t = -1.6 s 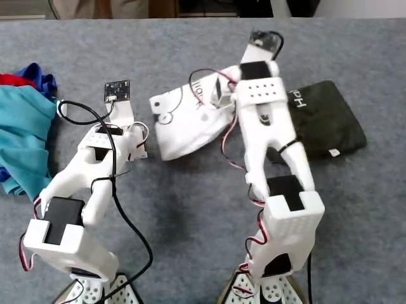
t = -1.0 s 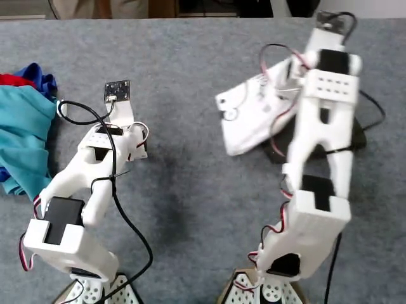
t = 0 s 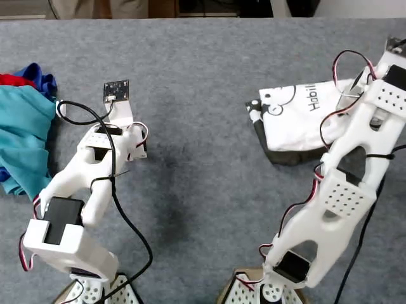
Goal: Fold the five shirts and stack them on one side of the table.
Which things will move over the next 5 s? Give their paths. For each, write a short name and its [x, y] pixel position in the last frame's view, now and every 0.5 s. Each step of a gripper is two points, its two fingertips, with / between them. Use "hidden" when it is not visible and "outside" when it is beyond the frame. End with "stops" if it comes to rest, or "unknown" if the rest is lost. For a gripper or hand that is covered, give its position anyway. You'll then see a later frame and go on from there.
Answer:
folded white printed shirt: [312, 115] [312, 118] [312, 121] [312, 122] stops
teal printed shirt: [22, 136] [22, 136] [22, 136] [22, 136] [22, 136] [22, 136] [23, 139] [24, 143] [26, 144] [39, 142] [88, 154]
red shirt: [10, 89] [10, 89] [10, 89] [10, 89] [10, 89] [10, 89] [10, 89] [10, 89] [10, 90] [13, 97] [32, 124]
royal blue shirt: [22, 117] [22, 117] [22, 117] [22, 117] [22, 117] [22, 117] [22, 117] [22, 117] [23, 117] [29, 122] [54, 142]
left gripper: [124, 152]/[131, 153] [124, 152]/[131, 153] [124, 152]/[131, 153] [124, 152]/[131, 153] [124, 152]/[131, 153] [124, 152]/[131, 153] [87, 156]/[95, 153] [26, 162]/[35, 153] [6, 159]/[12, 155] [27, 141]/[32, 140] [89, 151]/[97, 153]
right gripper: [346, 103]/[351, 106] [333, 113]/[339, 116] [320, 124]/[327, 126] [314, 117]/[327, 120] [288, 120]/[302, 122] [272, 113]/[288, 115] [272, 113]/[288, 114] [273, 135]/[289, 136] [271, 147]/[287, 147] [267, 154]/[283, 153] [256, 156]/[271, 153]

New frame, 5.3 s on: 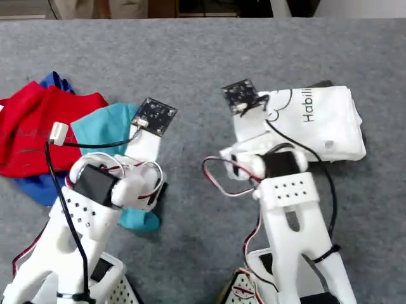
teal printed shirt: [109, 168] [110, 168] [113, 169] [122, 164] [135, 158] [135, 158] [134, 158] [132, 158] [124, 157] [119, 156] [117, 155]
red shirt: [46, 130] [46, 130] [47, 129] [49, 125] [52, 124] [53, 127] [52, 128] [52, 129] [41, 111] [14, 120] [7, 116]
royal blue shirt: [64, 152] [67, 153] [68, 153] [71, 152] [76, 152] [76, 152] [75, 152] [74, 151] [55, 135] [39, 130] [32, 129]
left gripper: [140, 177]/[157, 186] [46, 156]/[77, 151] [41, 184]/[68, 175] [35, 182]/[59, 172] [3, 167]/[20, 156] [1, 159]/[8, 150] [71, 149]/[96, 143] [82, 158]/[89, 156] [39, 130]/[44, 128] outside outside
right gripper: [239, 160]/[254, 156] [151, 160]/[166, 149] [121, 164]/[131, 156] [163, 145]/[170, 142] [224, 132]/[240, 128] [189, 135]/[204, 128] [160, 155]/[171, 149] [165, 149]/[171, 146] [165, 149]/[171, 146] [165, 149]/[171, 146] [161, 149]/[169, 145]

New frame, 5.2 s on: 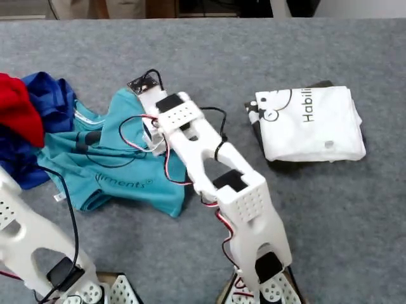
teal printed shirt: [117, 155] [117, 155] [120, 153] [137, 146] [155, 150] [157, 152] [155, 152] [155, 152] [155, 152] [154, 152] [152, 152]
left gripper: outside outside outside outside [74, 189]/[106, 191] [90, 193]/[119, 197] [109, 197]/[134, 203] [115, 189]/[134, 193] [121, 181]/[134, 183] [112, 176]/[122, 177] [81, 176]/[95, 177]
right gripper: [158, 149]/[167, 145] [143, 144]/[156, 136] [138, 152]/[147, 146] [187, 129]/[193, 126] [214, 143]/[220, 141] [218, 141]/[224, 139] [216, 134]/[221, 132] stops

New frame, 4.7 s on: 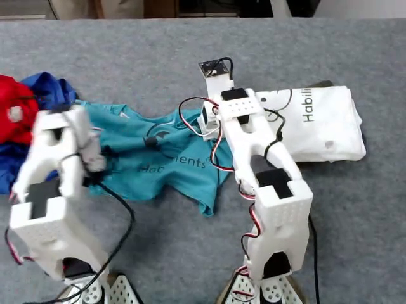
teal printed shirt: [153, 152] [151, 153] [151, 153] [151, 153] [151, 153] [151, 153] [150, 155] [149, 159] [150, 175] [145, 200] [146, 211]
left gripper: [93, 174]/[103, 174] [73, 177]/[89, 179] [49, 208]/[77, 197] [57, 204]/[80, 195] [64, 200]/[83, 192] [71, 196]/[86, 190] [56, 176]/[67, 172] [41, 162]/[47, 160] [27, 170]/[34, 168] [24, 183]/[30, 181] [30, 193]/[36, 190]
right gripper: [216, 134]/[221, 132] [216, 134]/[221, 132] [216, 134]/[221, 132] [216, 134]/[221, 132] [216, 134]/[221, 132] [216, 134]/[221, 132] [217, 146]/[223, 143] [221, 161]/[229, 157] [239, 180]/[256, 167] [251, 165]/[286, 140] [191, 156]/[218, 134]

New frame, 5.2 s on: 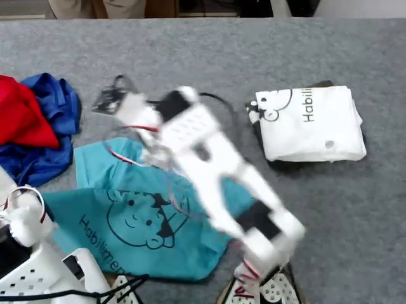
teal printed shirt: [147, 212] [147, 212] [155, 207] [167, 205] [172, 206] [172, 206] [172, 206] [172, 206] [171, 204] [166, 194] [162, 183]
left gripper: [34, 196]/[41, 193] [34, 196]/[41, 193] [47, 192]/[53, 190] [61, 186]/[68, 184] [68, 186]/[75, 184] [69, 187]/[76, 185] [70, 188]/[77, 186] [73, 191]/[80, 190] [70, 187]/[77, 186] [59, 171]/[66, 170] [48, 155]/[55, 154]
right gripper: [147, 155]/[165, 137] [128, 150]/[140, 137] [183, 147]/[191, 139] [236, 149]/[241, 146] [249, 150]/[262, 138] [226, 128]/[241, 114] [199, 124]/[212, 109] [193, 131]/[201, 121] [194, 125]/[198, 120] [188, 103]/[193, 98] [182, 80]/[188, 76]

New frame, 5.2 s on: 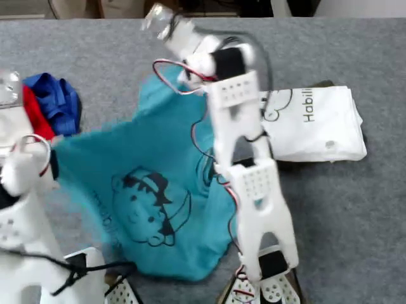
teal printed shirt: [160, 179] [150, 134] [171, 165] [194, 218] [203, 214] [207, 217] [175, 195] [156, 169] [158, 157] [155, 151] [151, 146]
left gripper: [43, 149]/[50, 148] [3, 126]/[8, 124] [0, 173]/[0, 170] [0, 255]/[3, 252] [0, 265]/[5, 262] [0, 267]/[4, 265] [0, 212]/[2, 210] [11, 152]/[15, 151] [23, 127]/[32, 129] [21, 116]/[30, 119] [15, 104]/[24, 105]
right gripper: [180, 72]/[186, 67] [225, 30]/[230, 20] [304, 91]/[323, 76] [337, 136]/[358, 116] [339, 137]/[363, 114] [338, 142]/[362, 119] [274, 89]/[288, 73] [214, 47]/[221, 35] [187, 29]/[194, 21] [186, 16]/[193, 10] [195, 13]/[202, 6]

